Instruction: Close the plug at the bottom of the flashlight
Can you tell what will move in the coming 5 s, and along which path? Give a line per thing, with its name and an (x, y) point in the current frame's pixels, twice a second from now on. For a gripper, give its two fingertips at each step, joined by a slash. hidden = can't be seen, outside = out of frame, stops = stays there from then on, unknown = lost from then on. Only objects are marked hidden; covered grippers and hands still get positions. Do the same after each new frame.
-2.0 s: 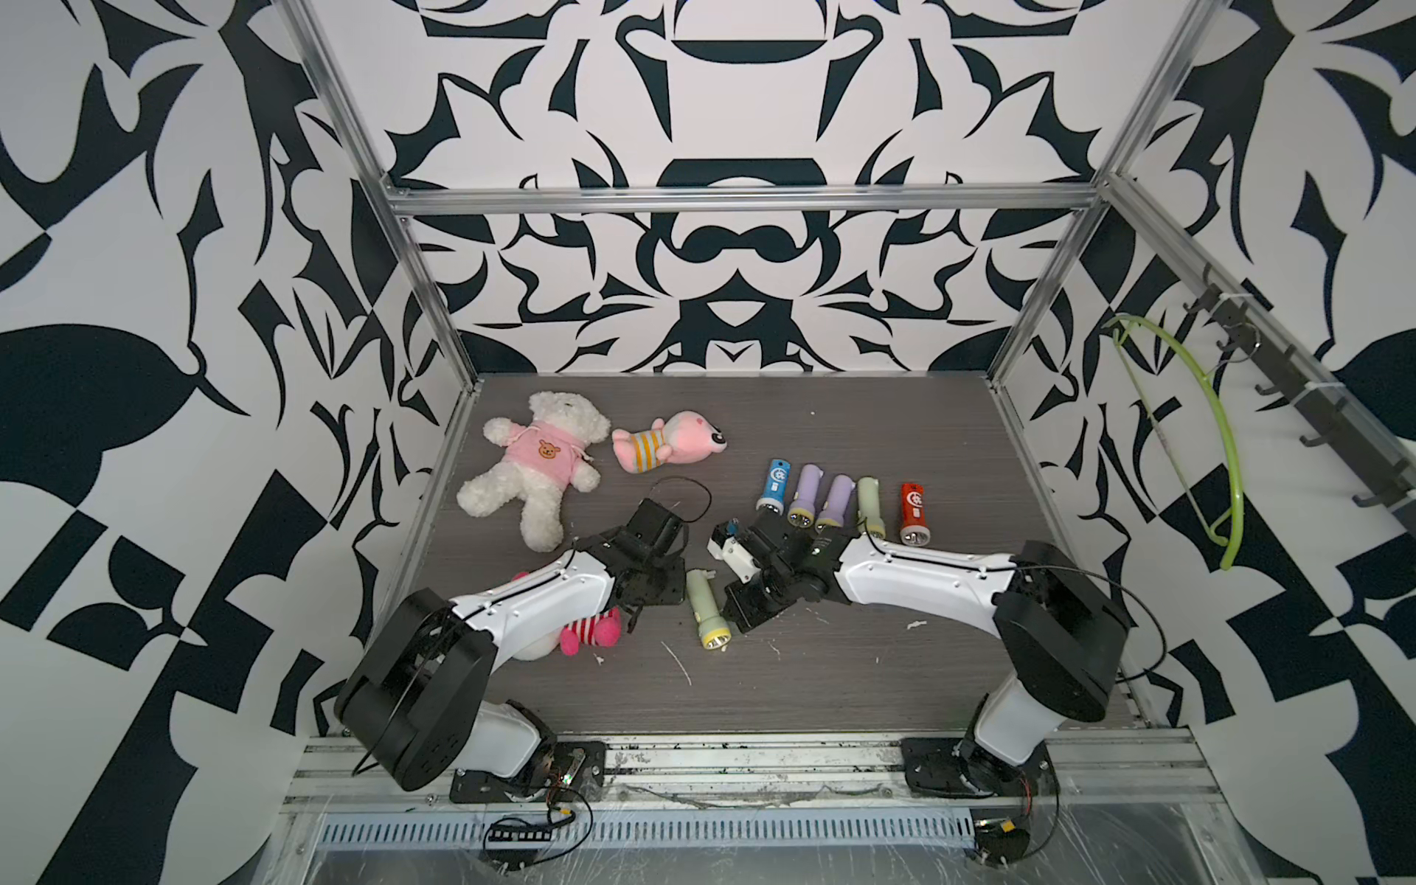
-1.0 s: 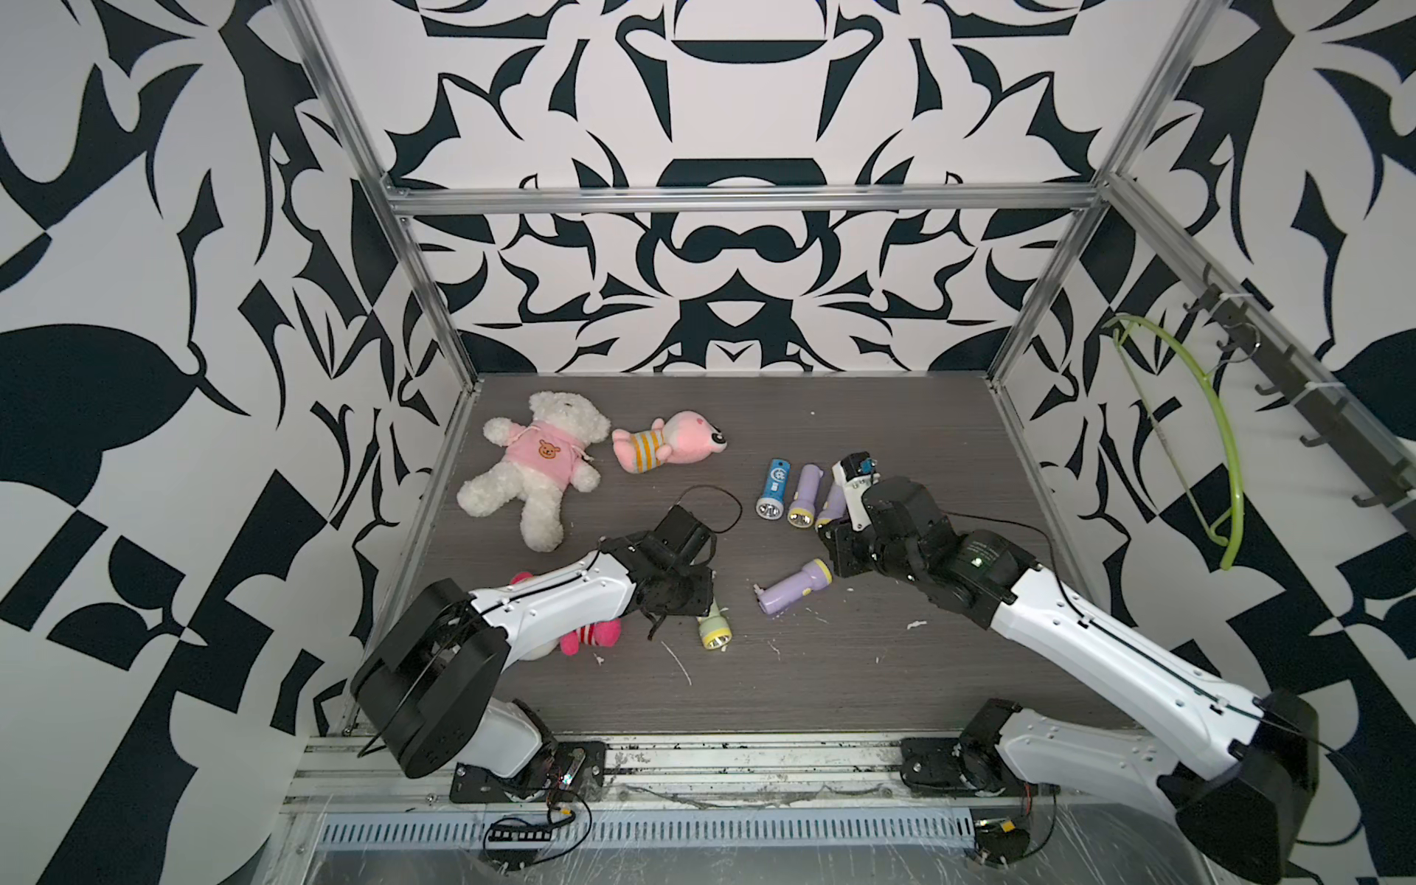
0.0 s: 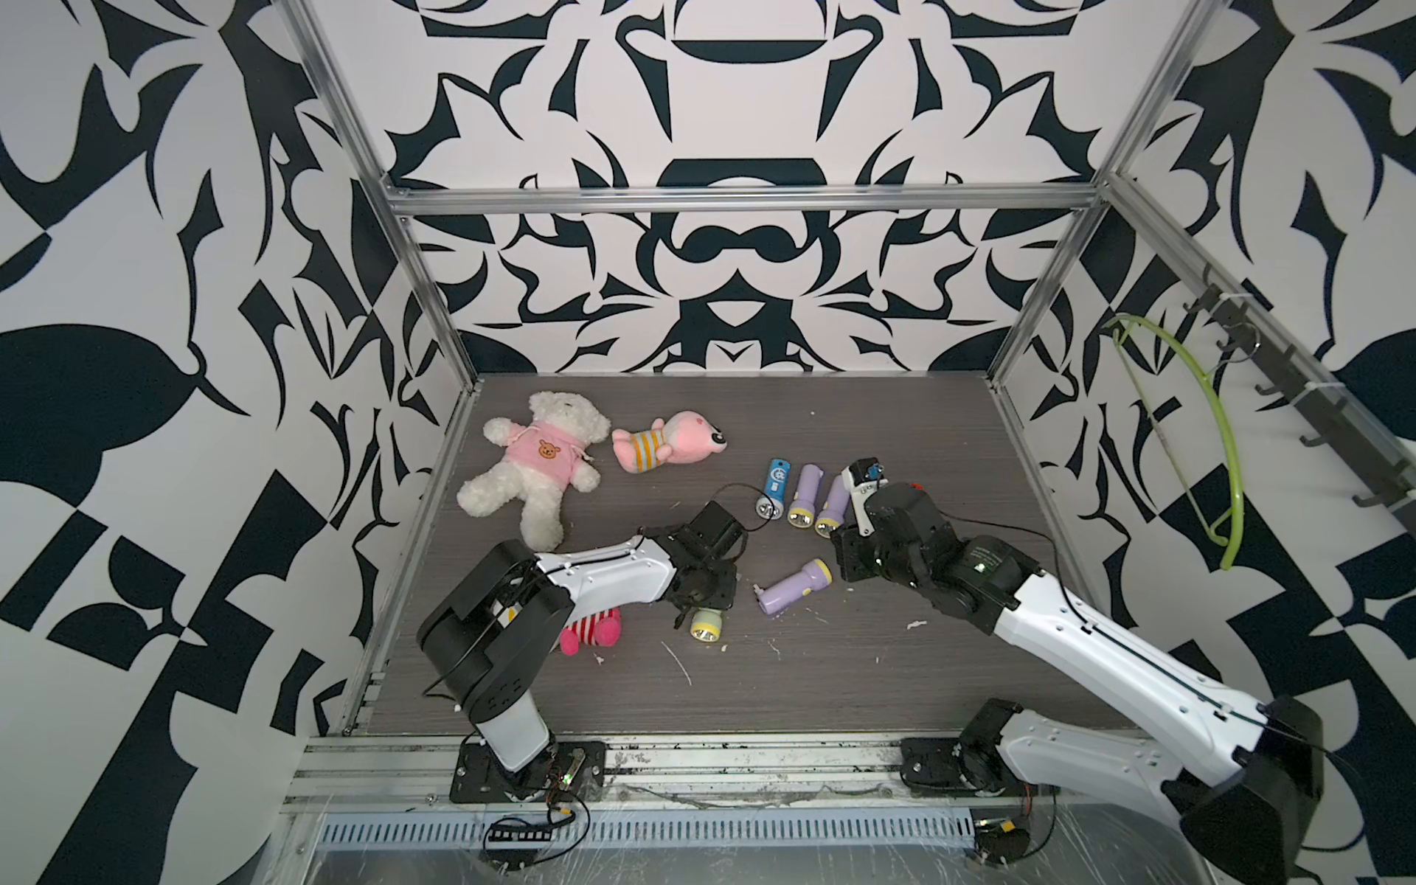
robot's left gripper: (709, 591)/(728, 594) (714, 556)/(733, 562) (730, 559)/(744, 574) (740, 566)/(748, 586) (743, 578)/(748, 600) (744, 587)/(747, 610) (746, 590)/(748, 612) (743, 594)/(746, 616) stops
robot's right gripper: (831, 536)/(841, 534) (830, 539)/(840, 537) (779, 537)/(783, 534) (748, 548)/(750, 542) (761, 564)/(761, 553) (766, 578)/(765, 566) (761, 585)/(760, 574) (758, 591)/(756, 580) stops

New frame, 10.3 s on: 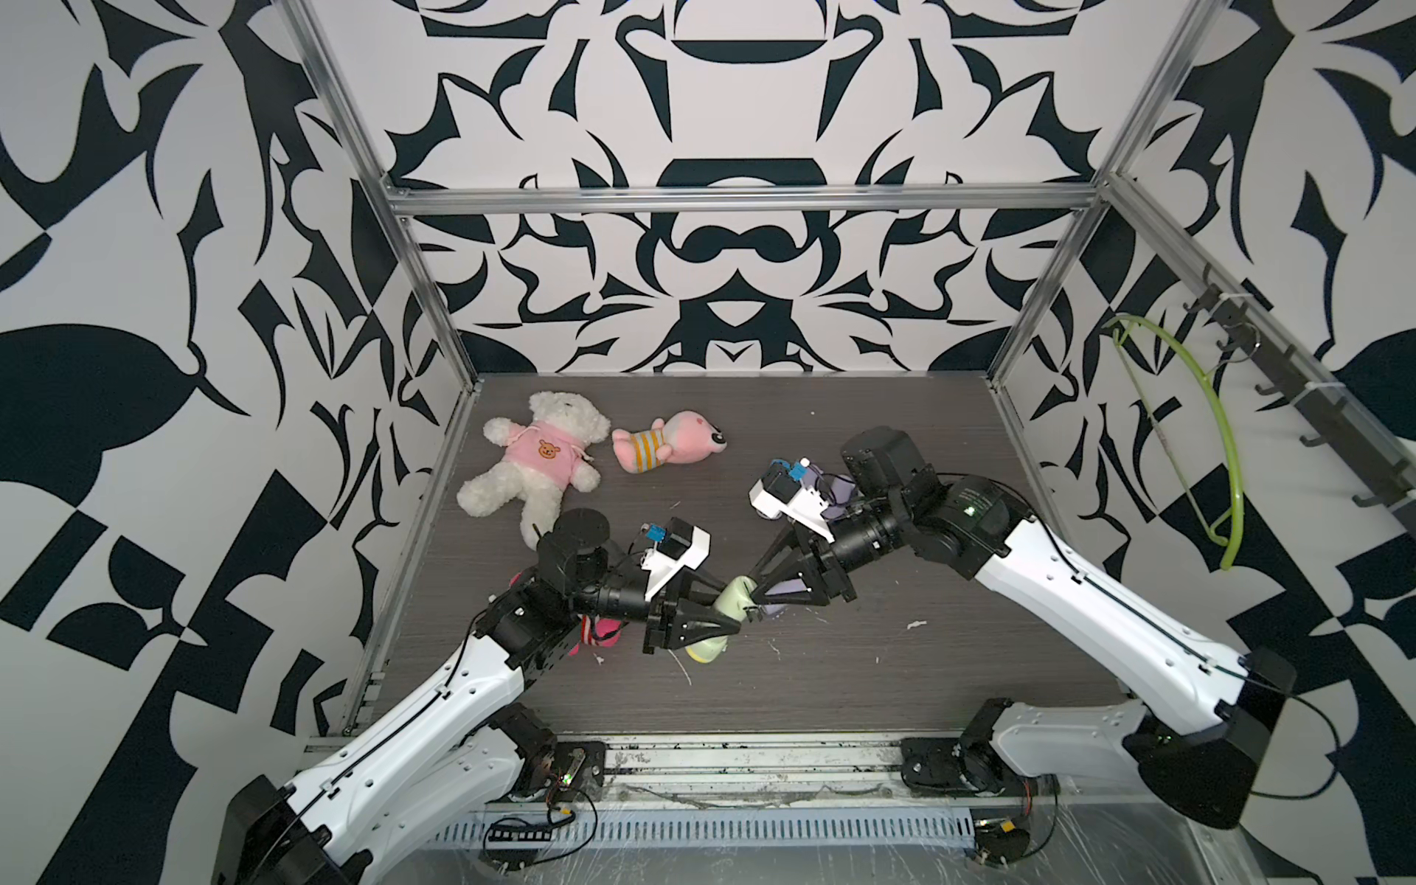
pale green flashlight: (721, 619) (721, 622) (721, 624) (720, 626) (718, 628) (717, 631) (717, 634) (717, 637) (719, 622) (721, 582) (723, 528)
robot's left gripper: (741, 597)/(741, 621) (741, 601)/(741, 625) (742, 601)/(741, 624) (741, 604)/(740, 627) (740, 605)/(739, 628) (740, 606)/(738, 628) (740, 609)/(737, 632) (738, 613)/(736, 635) (739, 606)/(736, 628) (730, 552)/(738, 571) (723, 513)/(739, 520)
robot's right gripper: (754, 598)/(750, 583) (753, 596)/(750, 584) (753, 599)/(749, 584) (747, 601)/(743, 587) (747, 603)/(743, 587) (747, 602)/(743, 588) (744, 598)/(740, 588) (735, 593)/(733, 588) (722, 589)/(722, 589) (759, 536)/(759, 536) (826, 531)/(828, 530)

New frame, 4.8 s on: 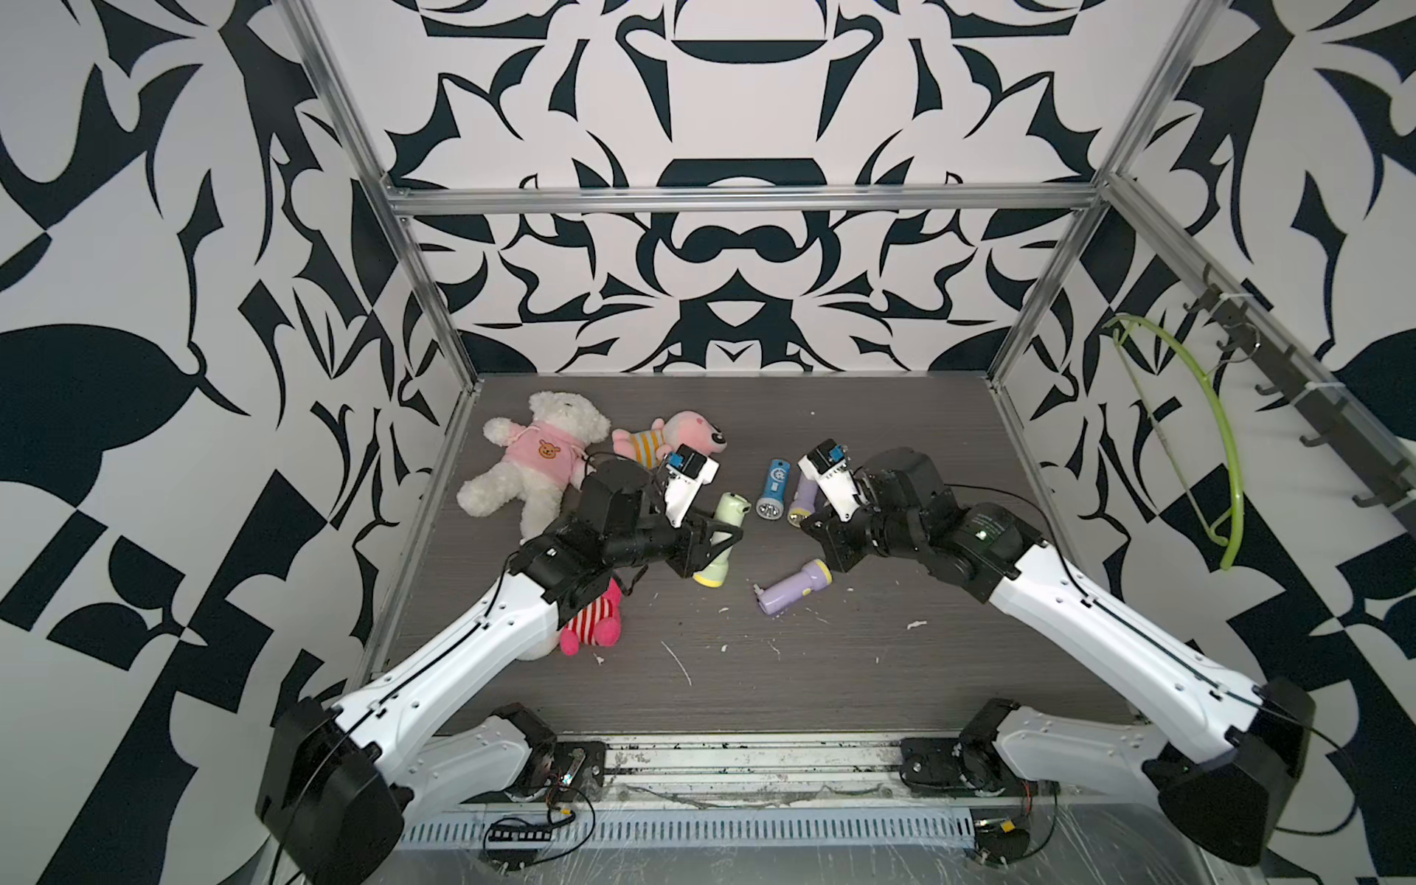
pale green flashlight: (721, 540) (726, 511) (735, 480) stops
robot's left gripper: (726, 520)/(740, 531) (725, 498)/(743, 503) (734, 472)/(750, 473) (738, 480)/(753, 481) (737, 481)/(754, 482) (734, 484)/(754, 485) (723, 466)/(744, 466) (761, 552)/(774, 555) (793, 620)/(805, 624) (783, 634)/(796, 637) (768, 608)/(782, 608)
robot's right gripper: (802, 525)/(802, 525) (858, 530)/(858, 530) (888, 535)/(888, 535) (887, 536)/(887, 536) (892, 536)/(892, 536) (891, 537)/(891, 537) (887, 542)/(887, 542) (844, 558)/(844, 558) (807, 562)/(807, 562) (799, 561)/(799, 561) (798, 589)/(798, 589)

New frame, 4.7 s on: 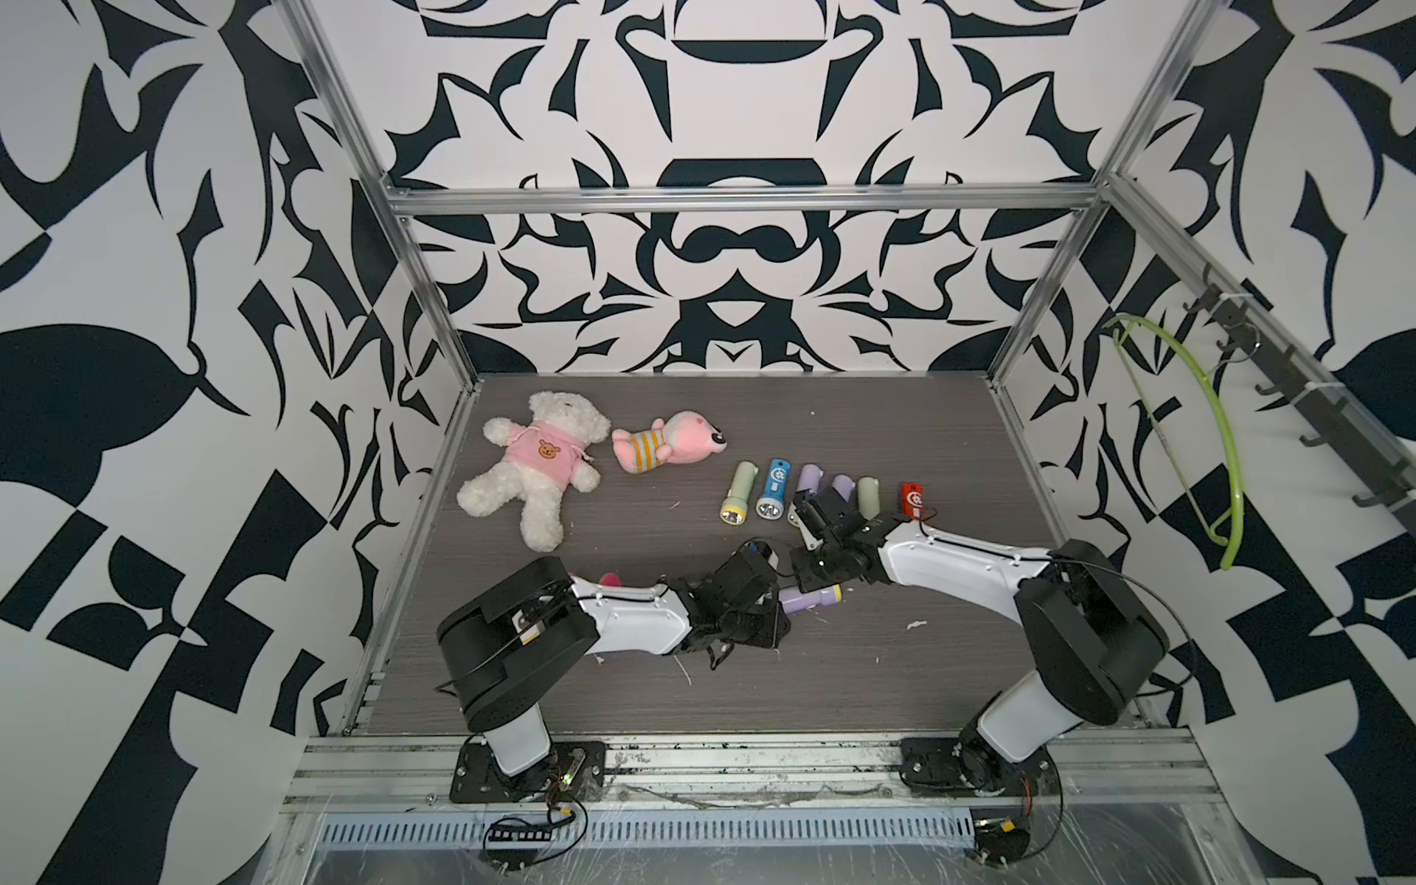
robot's left gripper: (776, 623)/(789, 625) (760, 602)/(773, 602) (759, 585)/(773, 585) (779, 603)/(793, 604) (791, 589)/(806, 590) (778, 577)/(796, 582) (788, 578)/(807, 587) (788, 588)/(807, 599) (796, 582)/(816, 596) (793, 583)/(812, 597) (785, 575)/(803, 589)
robot's right gripper: (805, 570)/(805, 570) (775, 609)/(775, 609) (806, 578)/(806, 578) (845, 592)/(845, 592) (808, 625)/(809, 625) (821, 593)/(830, 591) (867, 571)/(896, 569) (868, 575)/(897, 575) (870, 570)/(901, 572) stops

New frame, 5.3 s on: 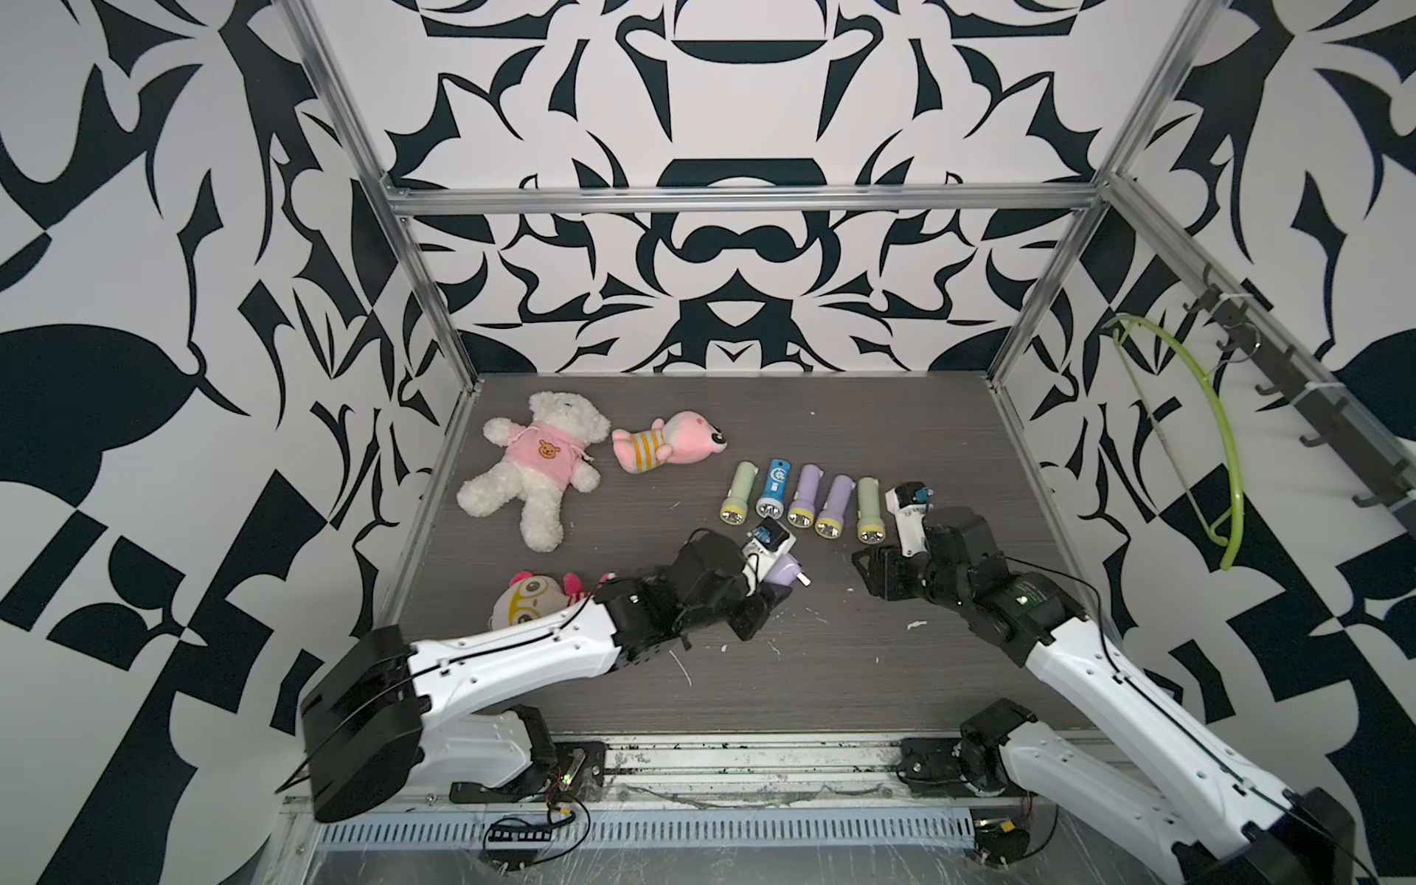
purple flashlight: (768, 589) (749, 597) (729, 605) (710, 613) (713, 617) (715, 621) (717, 624) (719, 626) (723, 633) stops
robot's left gripper: (773, 569)/(789, 587) (736, 574)/(751, 602) (721, 581)/(734, 608) (720, 585)/(733, 611) (718, 588)/(731, 615) (724, 592)/(735, 617) (723, 592)/(734, 617) (727, 594)/(737, 619) (733, 601)/(742, 626) stops
robot's right gripper: (853, 557)/(881, 555) (799, 536)/(810, 528) (738, 582)/(740, 560) (729, 588)/(730, 568) (724, 584)/(724, 572) (728, 587)/(728, 572) (735, 592)/(735, 577) (728, 605)/(728, 585) (731, 610)/(730, 589) stops

